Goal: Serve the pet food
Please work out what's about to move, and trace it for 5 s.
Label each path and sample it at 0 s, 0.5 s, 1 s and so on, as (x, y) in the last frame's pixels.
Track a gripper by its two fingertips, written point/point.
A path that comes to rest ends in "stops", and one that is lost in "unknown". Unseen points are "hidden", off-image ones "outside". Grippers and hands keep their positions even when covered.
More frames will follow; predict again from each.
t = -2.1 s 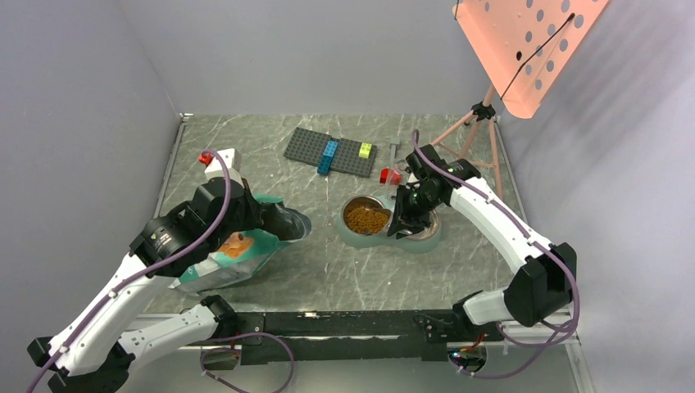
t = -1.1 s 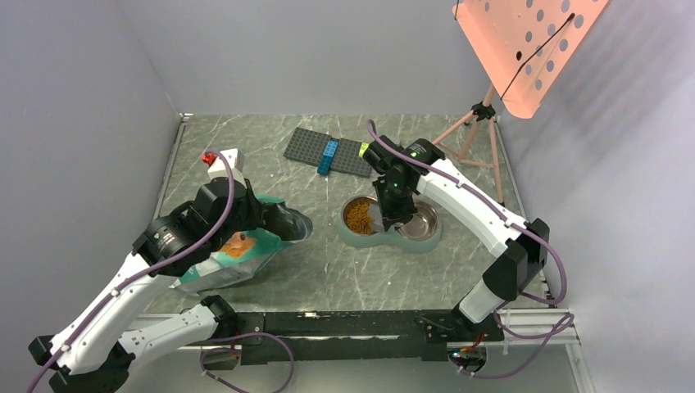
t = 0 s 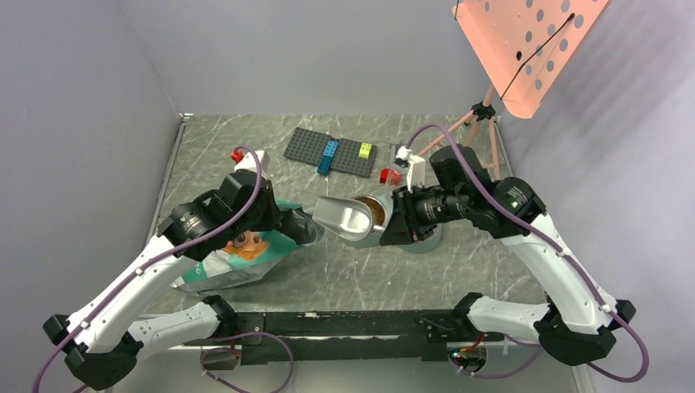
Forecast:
teal pet food bag: (244, 248) (244, 249) (246, 251) (241, 254) (233, 253) (230, 252) stops
metal scoop: (352, 219) (319, 234) (308, 236) hidden (286, 233) (289, 234) (293, 233) (300, 228) (327, 217) (373, 214) (396, 221)
robot's left gripper: (280, 213)/(280, 213) (285, 219)/(285, 219) (293, 224)/(293, 224) (280, 224)/(280, 224) (268, 221)/(268, 221) (263, 217)/(263, 217) (263, 216)/(263, 216) (262, 214)/(262, 214) (259, 208)/(259, 208) stops
robot's right gripper: (381, 241)/(386, 238) (342, 248)/(346, 246) (325, 249)/(330, 247) (283, 250)/(286, 249) (284, 249)/(287, 248) (309, 242)/(311, 242) (319, 244)/(321, 245) (327, 243)/(329, 244) (356, 237)/(356, 237) (395, 240)/(397, 241) (412, 250)/(416, 252)

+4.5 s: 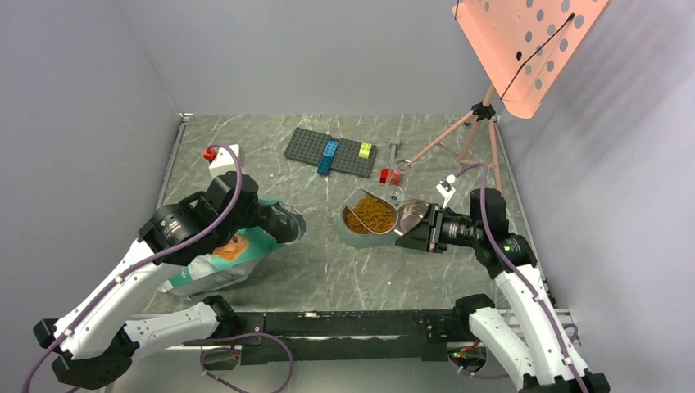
metal scoop: (376, 215) (398, 222) (420, 229) (426, 227) (429, 225) (434, 223) (438, 220) (414, 231) (370, 254) (363, 270) (372, 261)
robot's right gripper: (397, 241)/(400, 242) (413, 250)/(417, 253) (426, 250)/(430, 253) (433, 241)/(439, 244) (436, 232)/(442, 233) (436, 236)/(443, 237) (444, 238)/(450, 239) (446, 242)/(453, 243) (390, 269)/(394, 269) (384, 286)/(388, 286) (384, 285)/(394, 284)

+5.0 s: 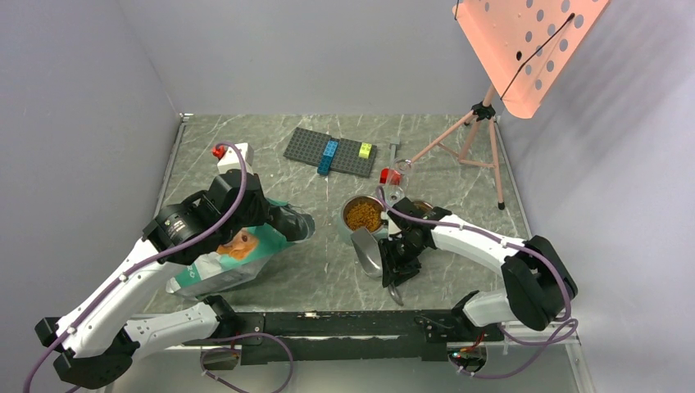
teal pet food bag: (236, 249) (236, 249) (236, 249) (236, 249) (236, 249) (239, 250) (249, 241) (266, 233) (273, 231) (276, 231) (279, 230)
robot's left gripper: (268, 203)/(268, 203) (268, 203)/(268, 203) (268, 204)/(268, 204) (267, 204)/(267, 204) (269, 206)/(269, 206) (271, 208)/(271, 208) (260, 205)/(260, 205) (247, 185)/(267, 187) (226, 174)/(266, 180) (260, 185)/(293, 190) (247, 187)/(270, 190)
robot's right gripper: (384, 285)/(395, 284) (367, 261)/(386, 254) (366, 257)/(375, 253) (353, 278)/(356, 275) (329, 254)/(351, 238) (295, 218)/(317, 200) (279, 204)/(279, 204) (278, 169)/(278, 169) (268, 166)/(268, 166) (268, 168)/(268, 168) (282, 165)/(282, 165)

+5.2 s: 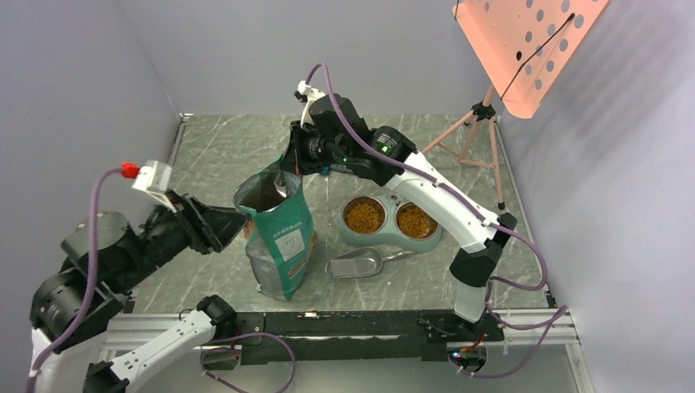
robot's left gripper: (238, 209)/(252, 212) (274, 207)/(279, 208) (260, 216)/(260, 216) (231, 210)/(249, 218) (233, 170)/(269, 171) (249, 183)/(263, 184) (278, 189)/(278, 189) (265, 185)/(287, 186) (281, 188)/(281, 188) (283, 193)/(283, 193) (279, 194)/(279, 194)
robot's right gripper: (283, 165)/(283, 165) (281, 164)/(281, 164) (283, 159)/(283, 159) (286, 158)/(286, 158) (280, 154)/(295, 151) (287, 186)/(297, 184) (277, 184)/(277, 184) (271, 180)/(271, 180) (268, 171)/(284, 171) (299, 188)/(305, 167) (275, 192)/(271, 179)

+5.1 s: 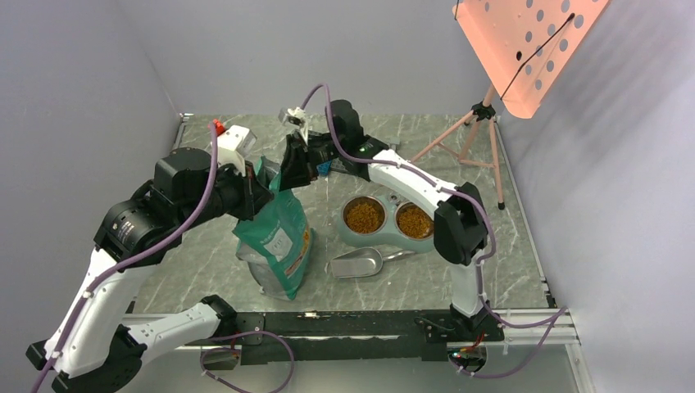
teal pet food bag: (275, 230) (275, 226) (275, 221) (275, 220) (282, 218) (287, 217) (289, 220) (290, 223) stops
robot's left gripper: (273, 194)/(273, 194) (247, 179)/(247, 179) (249, 178)/(249, 178) (254, 185)/(254, 185) (207, 196)/(232, 195) (236, 182)/(264, 192) (253, 190)/(253, 190) (254, 193)/(254, 193) (245, 188)/(265, 198) (282, 162)/(300, 172) (302, 189)/(312, 198)
robot's right gripper: (274, 189)/(272, 185) (295, 177)/(295, 177) (302, 180)/(303, 178) (283, 179)/(285, 160) (295, 176)/(295, 176) (305, 175)/(305, 175) (311, 178)/(311, 175) (298, 184)/(300, 164) (308, 181)/(308, 179) (317, 189)/(319, 177) (322, 183)/(324, 172)

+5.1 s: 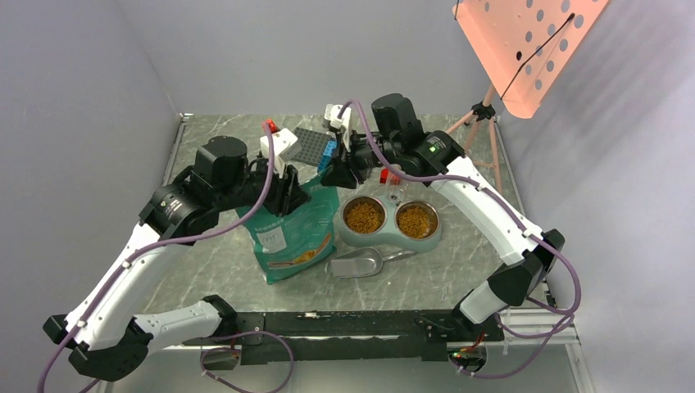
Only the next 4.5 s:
robot's left gripper: (302, 189)/(310, 197) (303, 186)/(304, 186) (306, 187)/(306, 187) (295, 185)/(304, 195) (286, 198)/(286, 198) (275, 202)/(275, 202) (265, 209)/(267, 210) (264, 213)/(264, 213) (253, 214)/(253, 214) (256, 219)/(256, 219)
robot's right gripper: (321, 183)/(323, 173) (313, 185)/(313, 177) (314, 183)/(314, 183) (309, 185)/(309, 185) (301, 196)/(301, 182) (296, 193)/(296, 193) (300, 191)/(300, 191) (287, 205)/(288, 185) (286, 193)/(286, 193) (275, 215)/(274, 194)

